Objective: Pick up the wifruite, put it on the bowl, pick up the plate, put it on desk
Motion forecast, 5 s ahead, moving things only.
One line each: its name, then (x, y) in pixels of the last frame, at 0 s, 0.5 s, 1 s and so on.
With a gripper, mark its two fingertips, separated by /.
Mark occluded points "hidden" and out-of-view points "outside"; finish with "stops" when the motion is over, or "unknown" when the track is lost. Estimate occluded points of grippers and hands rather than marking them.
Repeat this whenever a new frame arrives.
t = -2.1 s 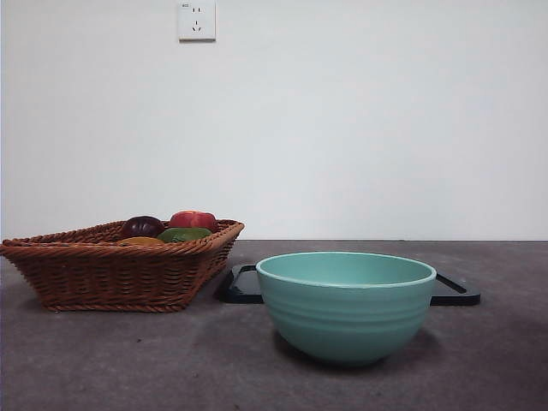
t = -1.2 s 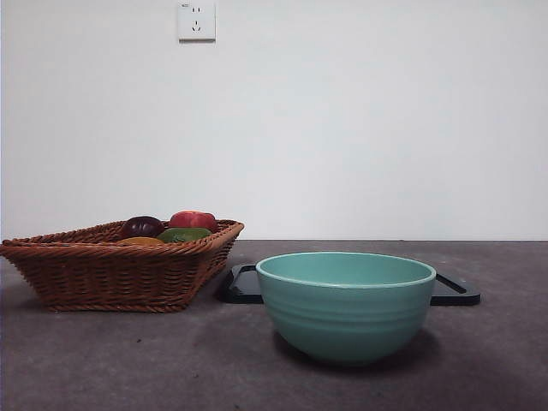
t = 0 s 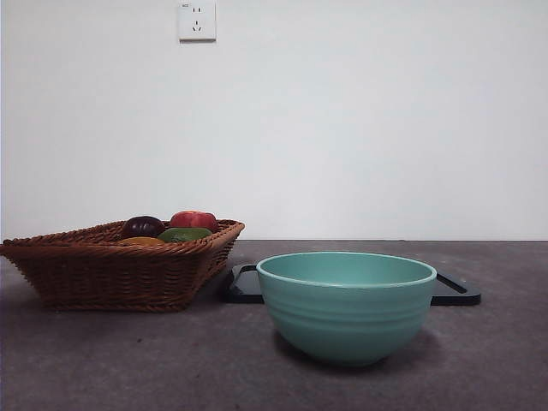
brown kiwi fruit: (140, 257) (140, 257) (140, 257) (140, 257) (153, 186) (211, 130) (332, 220) (344, 295) (348, 307) stops
left gripper: outside outside (67, 91)/(134, 62) (101, 221)/(163, 212) (127, 188)/(184, 184) (188, 132)/(246, 130) (310, 223)/(373, 227) (318, 291)/(378, 298) outside outside outside

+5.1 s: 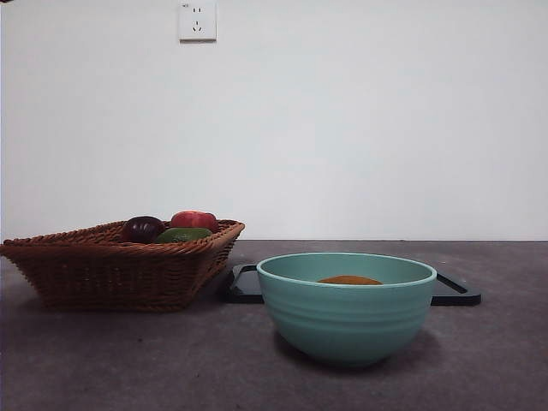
brown kiwi fruit: (348, 307) (348, 307) (348, 307) (348, 307) (349, 307) (350, 289) (347, 256) hidden (337, 236) (337, 259) hidden
teal bowl: (346, 307) (346, 307) (346, 307) (346, 307) (347, 307) (346, 290) (343, 231) (341, 198) (334, 235) (332, 258) (331, 259)
right gripper: outside outside (444, 149)/(501, 186) (402, 241)/(447, 257) (396, 283)/(420, 289) (392, 276)/(406, 277) (386, 219)/(399, 221) (381, 191)/(391, 193) (373, 226)/(381, 229) (369, 248)/(384, 253) (370, 217)/(399, 225)

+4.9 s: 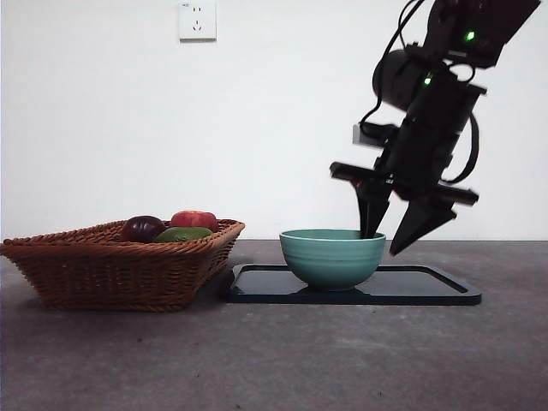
left gripper: outside outside outside outside outside outside (143, 22)/(181, 0) (252, 111)/(295, 91) (305, 203)/(349, 198) (315, 244)/(356, 246) (316, 256)/(355, 255)
right gripper: (364, 247)/(392, 254) (395, 100)/(425, 109) outside outside outside outside outside outside outside outside outside

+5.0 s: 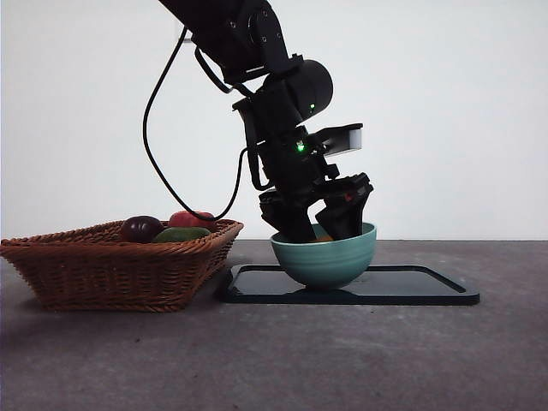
brown kiwi fruit: (330, 254) (327, 229) (261, 39) hidden (123, 199) (134, 249) (137, 257) stops
left gripper: (316, 256)/(355, 255) (318, 226)/(358, 236) (247, 36)/(290, 33) outside (110, 196)/(161, 199) (96, 258)/(166, 253) (103, 142)/(163, 127) (73, 21)/(117, 0) (63, 10)/(107, 0) stops
right gripper: outside outside outside outside outside outside outside outside outside (456, 28)/(513, 72) (385, 134)/(435, 150)

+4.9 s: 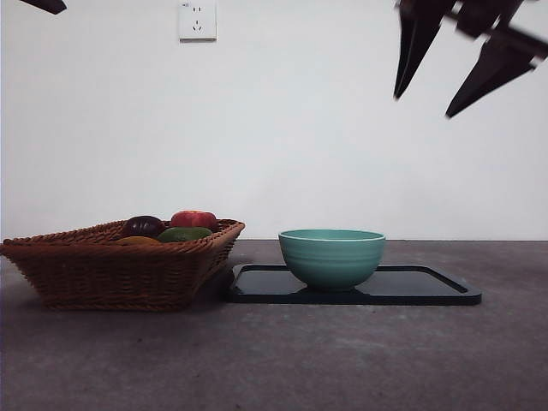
teal bowl: (331, 259) (331, 259) (333, 250) (349, 172) (377, 77) (357, 266) (343, 303) (340, 310) stops
left gripper: (63, 10)/(107, 0) (61, 11)/(106, 0) (60, 12)/(104, 0) (59, 13)/(103, 0) (56, 15)/(100, 0) (55, 15)/(99, 0) (54, 15)/(99, 0) (54, 15)/(98, 0) (49, 18)/(93, 0) outside outside
right gripper: (396, 98)/(448, 116) (362, 205)/(406, 215) (356, 238)/(383, 243) (391, 157)/(401, 161) (424, 61)/(440, 67) (402, 245)/(420, 246) (380, 285)/(421, 287) (417, 62)/(463, 88) outside outside outside

